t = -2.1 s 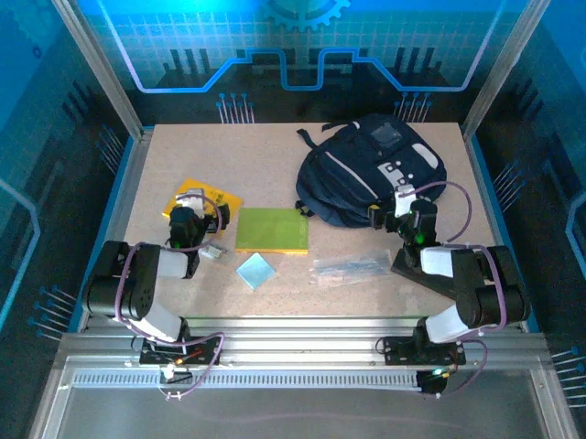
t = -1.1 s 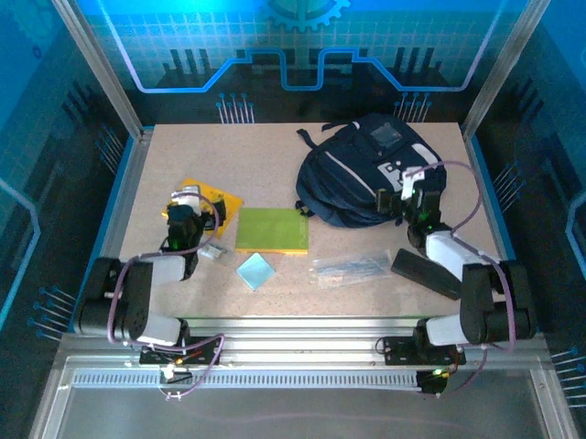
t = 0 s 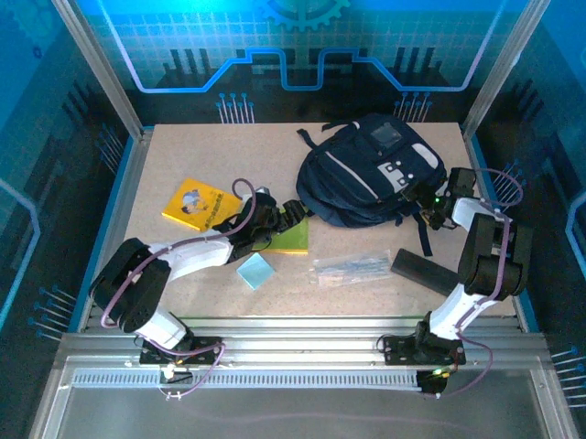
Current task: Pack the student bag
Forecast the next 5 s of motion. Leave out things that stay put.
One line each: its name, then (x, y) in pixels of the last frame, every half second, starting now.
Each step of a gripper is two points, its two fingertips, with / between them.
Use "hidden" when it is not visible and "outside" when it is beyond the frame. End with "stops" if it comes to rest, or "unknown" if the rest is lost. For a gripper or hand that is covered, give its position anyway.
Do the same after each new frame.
navy blue backpack: (369, 171) (366, 169) (352, 166) (334, 165) (330, 164) (331, 159) stops
robot's left gripper: (274, 224)/(298, 210) (275, 225)/(298, 210) (300, 211)/(320, 203) (343, 219)/(359, 221) (345, 206)/(360, 209) (345, 189)/(357, 190) (347, 184)/(354, 184) (348, 186)/(350, 186) (343, 189)/(344, 190) (340, 185)/(348, 187) (342, 177)/(349, 179)
robot's right gripper: (406, 195)/(422, 215) (409, 195)/(411, 198) (393, 182)/(394, 182) (377, 173)/(377, 174) (373, 173)/(374, 174) (370, 177)/(371, 177) (370, 176)/(370, 176) (370, 177)/(370, 178) (368, 175)/(368, 176) (367, 174)/(367, 174) (366, 168)/(366, 168)

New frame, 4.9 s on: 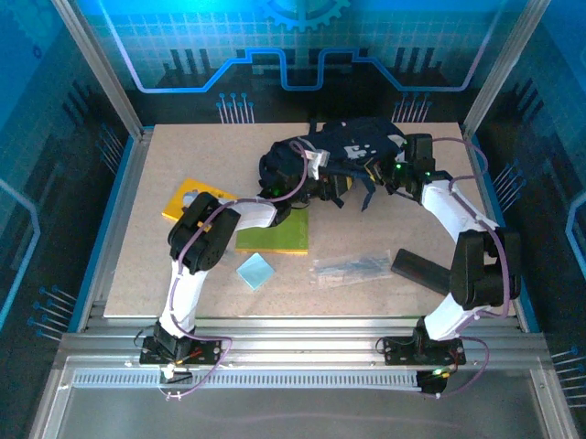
navy blue backpack: (331, 155) (331, 155) (331, 157) (335, 159) (333, 158) (331, 156) (331, 155) (338, 158) (346, 161) (346, 166) (346, 166)
robot's left gripper: (341, 178)/(349, 180) (345, 179)/(346, 179) (331, 190)/(331, 190) (305, 199)/(305, 199) (340, 202)/(348, 205) (338, 190)/(348, 194) (341, 184)/(341, 184) (330, 200)/(330, 200) (305, 209)/(305, 210) (349, 208)/(349, 208) (360, 212)/(361, 212)
robot's right gripper: (366, 168)/(366, 168) (367, 170)/(367, 171) (367, 177)/(368, 178) (373, 179)/(373, 179) (372, 177)/(372, 178) (369, 171)/(369, 172) (368, 169)/(368, 169) (378, 172)/(378, 173) (384, 170)/(384, 171) (377, 174)/(394, 197) (356, 182)/(367, 205)

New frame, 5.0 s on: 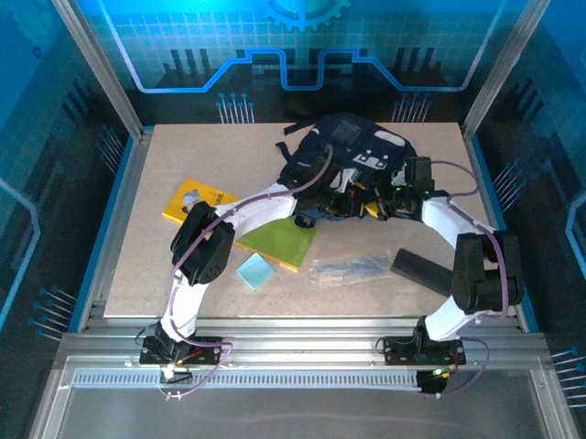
navy blue backpack: (346, 166) (346, 166) (347, 166) (344, 165) (340, 166) (337, 166) (335, 166) (333, 166) (331, 166) (329, 166) (326, 170)
robot's left gripper: (360, 212)/(361, 212) (337, 215)/(337, 215) (296, 207)/(296, 207) (310, 218)/(311, 218) (357, 213)/(357, 213) (363, 209)/(363, 209) (349, 222)/(350, 222) (305, 211)/(306, 211) (281, 187)/(281, 187) (271, 183)/(271, 183) (243, 182)/(263, 175)
robot's right gripper: (356, 182)/(366, 205) (357, 199)/(358, 199) (364, 192)/(365, 193) (377, 180)/(378, 180) (383, 165)/(404, 185) (376, 189)/(392, 213) (367, 208)/(367, 208) (370, 207)/(370, 207) (368, 205)/(368, 205) (365, 202)/(366, 202) (343, 194)/(357, 203)

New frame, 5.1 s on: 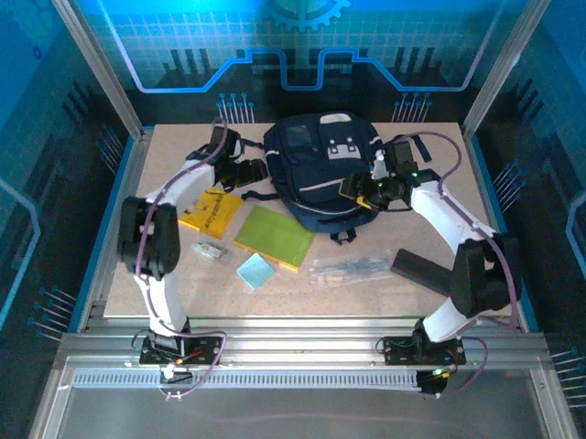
green notebook: (275, 237) (270, 235) (265, 234) (261, 232) (259, 231) (260, 231) stops
robot's left gripper: (241, 183)/(262, 175) (232, 218)/(254, 208) (231, 249)/(252, 234) (224, 250)/(244, 232) (229, 246)/(244, 227) (235, 241)/(249, 222) (236, 239)/(252, 221) (236, 238)/(252, 220) stops
robot's right gripper: (342, 192)/(357, 200) (306, 234)/(324, 236) (286, 261)/(304, 260) (260, 256)/(277, 256) (263, 213)/(274, 211) (270, 219)/(281, 214) (273, 226)/(286, 219) (271, 236)/(283, 232) (284, 232)/(300, 226) (275, 241)/(290, 234) (271, 232)/(285, 230)

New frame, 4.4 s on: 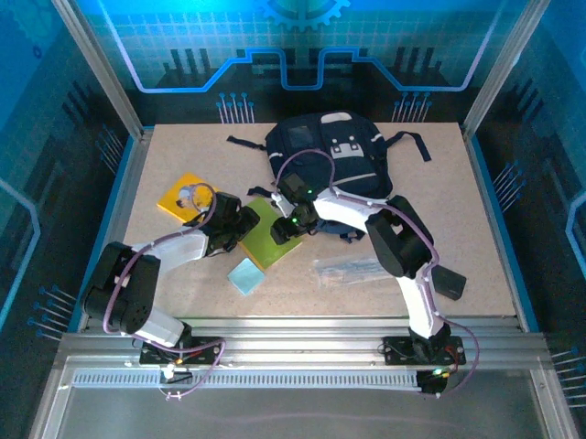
green notebook: (263, 234) (264, 231) (265, 228) (267, 223) (270, 212) (271, 190) (277, 189) (277, 203) (295, 160) (321, 138) (325, 161)
robot's left gripper: (236, 237)/(252, 220) (237, 234)/(254, 217) (237, 234)/(254, 217) (237, 234)/(254, 217) (220, 230)/(241, 210) (237, 213)/(251, 193) (266, 206)/(270, 187) (267, 207)/(272, 188) (264, 197)/(273, 179) (282, 197)/(293, 180) (291, 202)/(301, 184)
robot's right gripper: (277, 240)/(293, 233) (271, 233)/(285, 231) (266, 228)/(279, 227) (260, 233)/(270, 233) (270, 221)/(270, 221) (275, 186)/(275, 186) (282, 186)/(282, 186) (298, 208)/(299, 208) (296, 157)/(296, 157) (338, 137)/(339, 137) (308, 168)/(308, 168)

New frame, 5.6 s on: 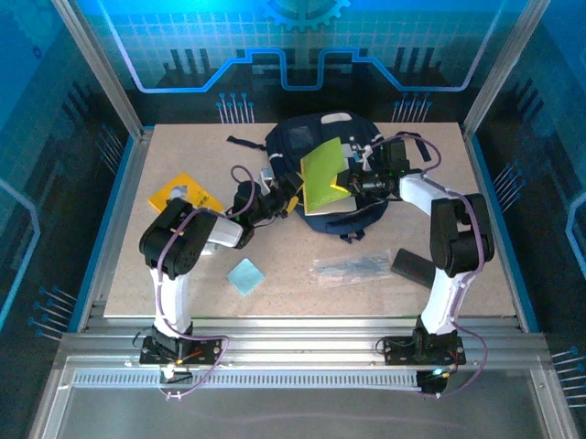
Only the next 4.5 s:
green notebook: (328, 177) (324, 180) (319, 183) (316, 181) (312, 177) (309, 173) (327, 169) (356, 175) (387, 183) (406, 187)
robot's left gripper: (297, 198)/(304, 180) (305, 194)/(312, 179) (311, 195)/(311, 194) (305, 178)/(306, 177) (314, 181)/(314, 180) (310, 183)/(310, 182) (310, 190)/(313, 181) (325, 178)/(337, 171) (308, 186)/(328, 186) (294, 193)/(312, 192)
robot's right gripper: (331, 184)/(331, 185) (334, 196)/(334, 196) (323, 193)/(330, 199) (324, 201)/(344, 217) (310, 189)/(323, 207) (319, 184)/(325, 194) (329, 181)/(329, 182) (400, 173)/(401, 174) (418, 193)/(419, 193) (416, 196)/(416, 196)

